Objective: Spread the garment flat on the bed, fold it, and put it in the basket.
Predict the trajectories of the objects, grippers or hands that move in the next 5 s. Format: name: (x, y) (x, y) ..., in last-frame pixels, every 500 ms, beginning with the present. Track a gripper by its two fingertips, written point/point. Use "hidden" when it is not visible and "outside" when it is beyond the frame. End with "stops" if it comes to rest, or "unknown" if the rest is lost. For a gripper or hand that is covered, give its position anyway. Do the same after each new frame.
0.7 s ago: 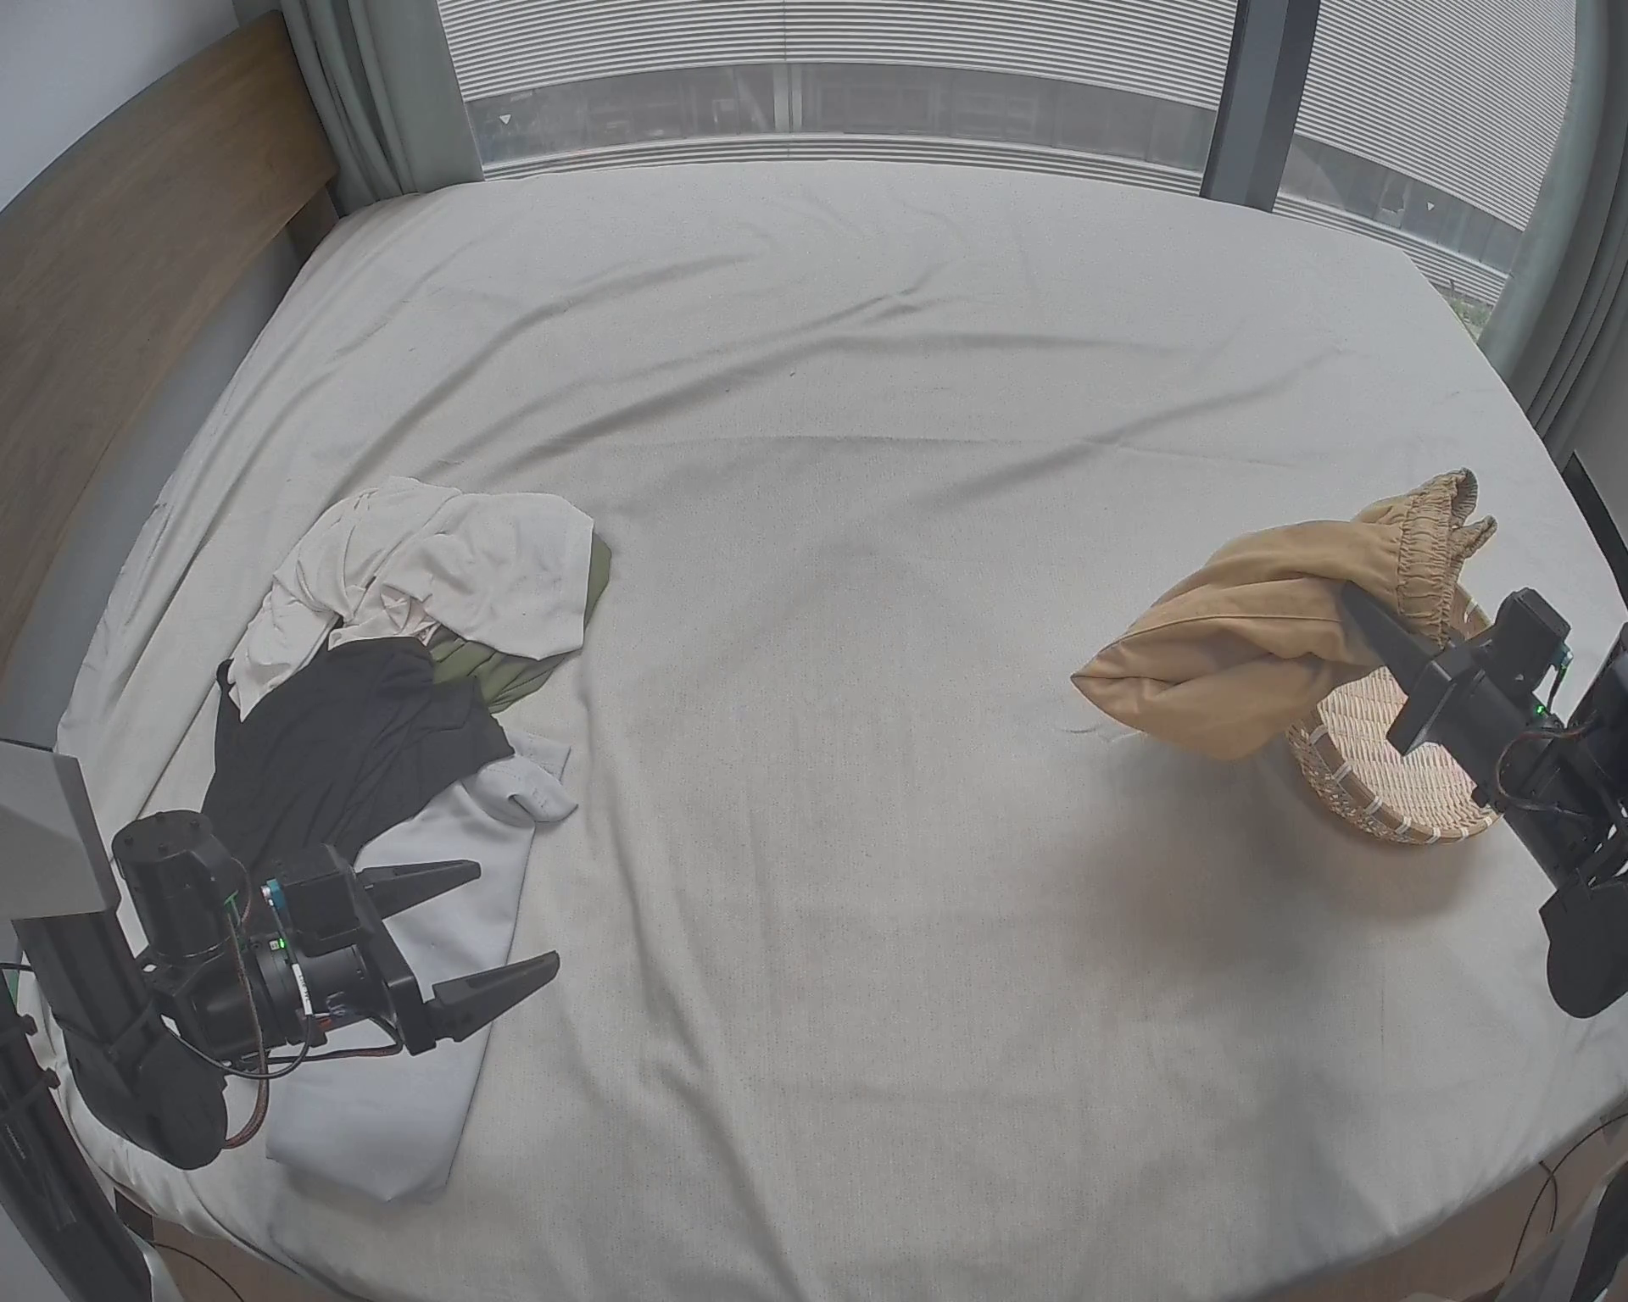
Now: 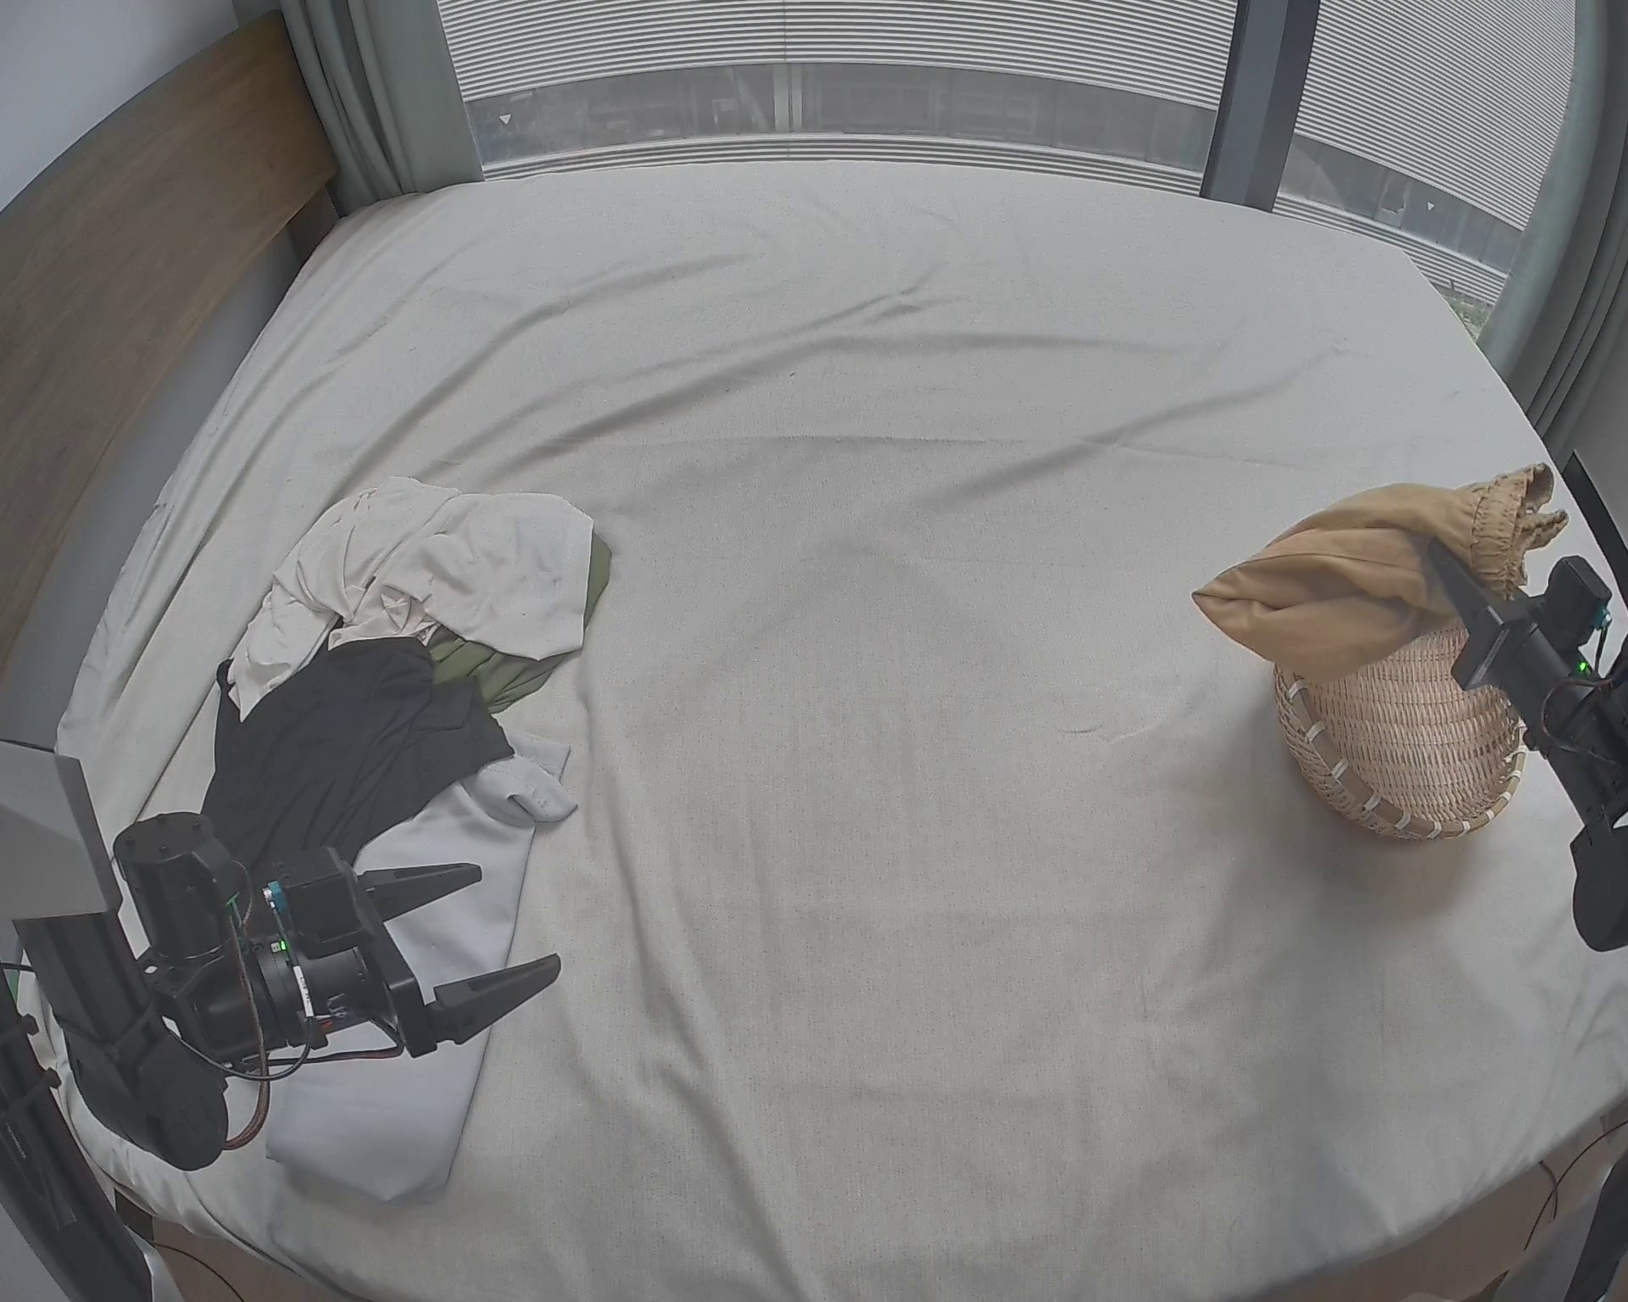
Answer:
tan shorts: (1368, 575) (1349, 617) (1334, 656) (1342, 681) stops
robot's left gripper: (478, 872)/(552, 962) (479, 872)/(553, 963) (479, 873)/(553, 963) (484, 875)/(557, 966) (486, 866)/(561, 961) (472, 821)/(551, 939) (420, 896)/(509, 1009) (315, 1027)/(405, 1148) (203, 1131)/(301, 1254) (118, 1097)/(237, 1211) (63, 1085)/(176, 1144)
robot's right gripper: (1437, 552)/(1452, 551) (1425, 655)/(1451, 650) (1410, 634)/(1489, 619) (1331, 644)/(1414, 612) (1193, 835)/(1279, 753) (1225, 895)/(1308, 791) (1377, 939)/(1450, 851) (1508, 1045)/(1576, 965) (1528, 1081)/(1605, 1019) (1542, 1079)/(1622, 1027) (1543, 1078)/(1623, 1028)

